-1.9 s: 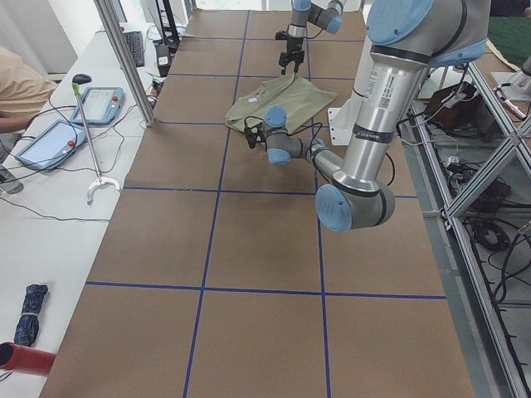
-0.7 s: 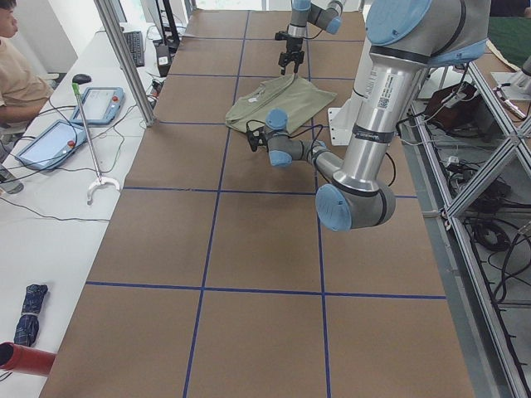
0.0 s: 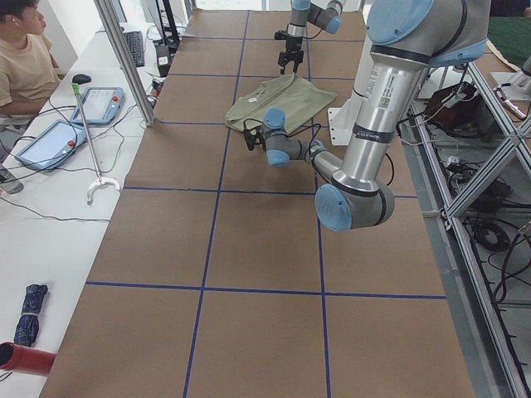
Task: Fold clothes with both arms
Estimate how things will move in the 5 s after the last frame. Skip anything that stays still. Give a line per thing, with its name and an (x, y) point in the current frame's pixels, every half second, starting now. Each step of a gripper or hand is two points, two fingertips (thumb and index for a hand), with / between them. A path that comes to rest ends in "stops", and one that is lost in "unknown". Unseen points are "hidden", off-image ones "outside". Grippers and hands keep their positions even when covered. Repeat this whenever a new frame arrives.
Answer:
olive green shirt: (280, 104) (270, 114) (261, 120) (252, 123) (244, 126) (240, 128) stops
robot's left gripper: (264, 148)/(264, 148) (231, 153)/(231, 152) (190, 139)/(190, 138) (179, 138)/(179, 137) (175, 140)/(175, 139) (172, 146)/(172, 139) (180, 145)/(179, 136) (194, 145)/(193, 135) (195, 148)/(194, 138) (196, 152)/(195, 142) (196, 153)/(195, 143)
robot's right gripper: (283, 76)/(295, 74) (282, 75)/(294, 74) (278, 73)/(290, 72) (277, 72)/(289, 71) (275, 72)/(287, 71) (272, 75)/(284, 75) (267, 84)/(278, 82) (278, 99)/(282, 91) (288, 103)/(285, 96) (289, 106)/(285, 102) (290, 112)/(285, 107)

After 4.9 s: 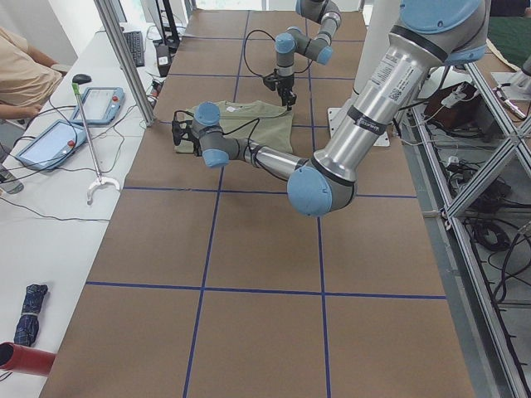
robot's right gripper: (290, 111)/(285, 107) (290, 113)/(286, 108) (290, 112)/(287, 109) (289, 107)/(289, 107) (294, 102)/(294, 102) (296, 104)/(292, 97) (283, 103)/(277, 93) (268, 110)/(262, 99) (265, 111)/(260, 100) (259, 103)/(254, 91) (254, 95)/(249, 84)

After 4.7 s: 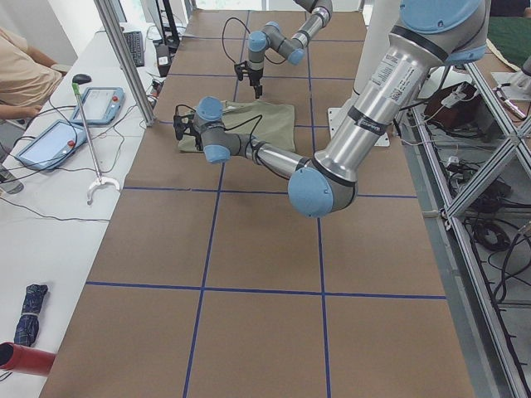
robot's left gripper: (198, 146)/(196, 136) (198, 146)/(197, 136) (198, 145)/(197, 135) (198, 145)/(197, 135) (199, 147)/(198, 136) (199, 147)/(198, 137) (201, 143)/(199, 133) (209, 136)/(207, 126) (213, 133)/(212, 123) stops
robot's right gripper: (258, 99)/(253, 88) (251, 96)/(246, 84) (241, 104)/(236, 92) (237, 110)/(233, 98) (236, 112)/(232, 99) (237, 103)/(233, 91) (236, 95)/(232, 84) (243, 102)/(244, 91) (264, 113)/(270, 104) (276, 115)/(284, 108) (277, 111)/(287, 105)

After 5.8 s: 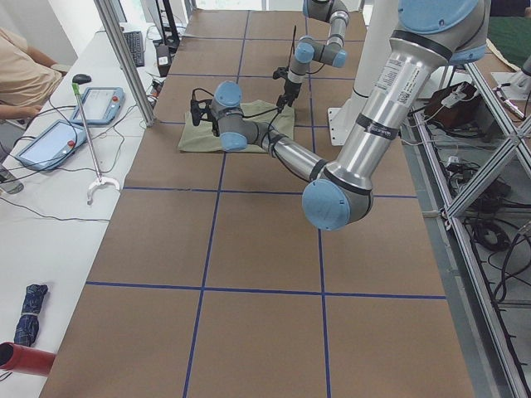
robot's left gripper: (214, 131)/(213, 121) (215, 133)/(214, 122) (216, 133)/(215, 123) (216, 133)/(215, 123) (224, 132)/(221, 121) (260, 139)/(254, 128) (278, 146)/(272, 137) (287, 152)/(280, 143) (291, 154)/(285, 145) (292, 154)/(287, 146) (290, 150)/(289, 149)

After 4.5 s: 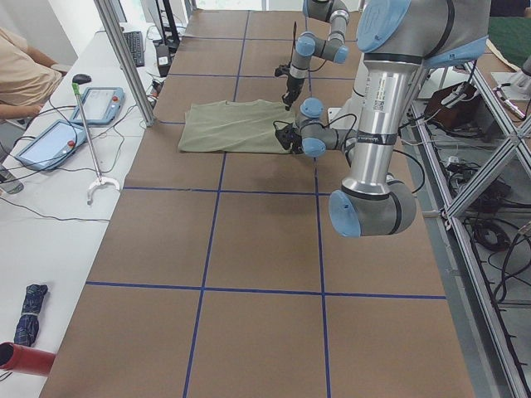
robot's left gripper: (292, 154)/(287, 146) (290, 149)/(290, 149) (296, 135)/(295, 135) (307, 112)/(307, 111) (299, 106)/(299, 106) (273, 114)/(273, 114) (247, 122)/(247, 122) (230, 131)/(229, 131) (221, 140)/(221, 139) (209, 154)/(206, 146) (203, 154)/(201, 145)
robot's right gripper: (288, 111)/(288, 111) (288, 111)/(288, 110) (292, 104)/(292, 104) (298, 91)/(298, 91) (285, 79)/(285, 79) (262, 84)/(262, 84) (243, 94)/(244, 94) (233, 100)/(234, 100) (229, 104)/(230, 104) (216, 97)/(224, 94) (213, 79)/(222, 75)

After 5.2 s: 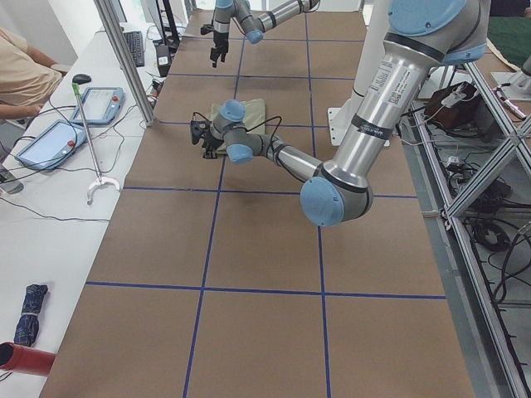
hand on the left: outside outside outside outside outside outside (38, 92)/(43, 95) (46, 87)/(51, 90) (54, 82)/(59, 85) stops
robot's left gripper: (205, 158)/(204, 148) (193, 179)/(196, 169) (169, 211)/(175, 200) (185, 258)/(194, 239) (195, 280)/(208, 252) (192, 275)/(204, 246) (209, 274)/(217, 246) (229, 286)/(236, 257) (242, 282)/(245, 253) (251, 282)/(253, 252) (252, 278)/(254, 249)
robot's right gripper: (215, 69)/(223, 64) (219, 36)/(223, 30) (227, 11)/(229, 4) (237, 7)/(238, 1) (241, 12)/(242, 5) (248, 16)/(248, 8) stops

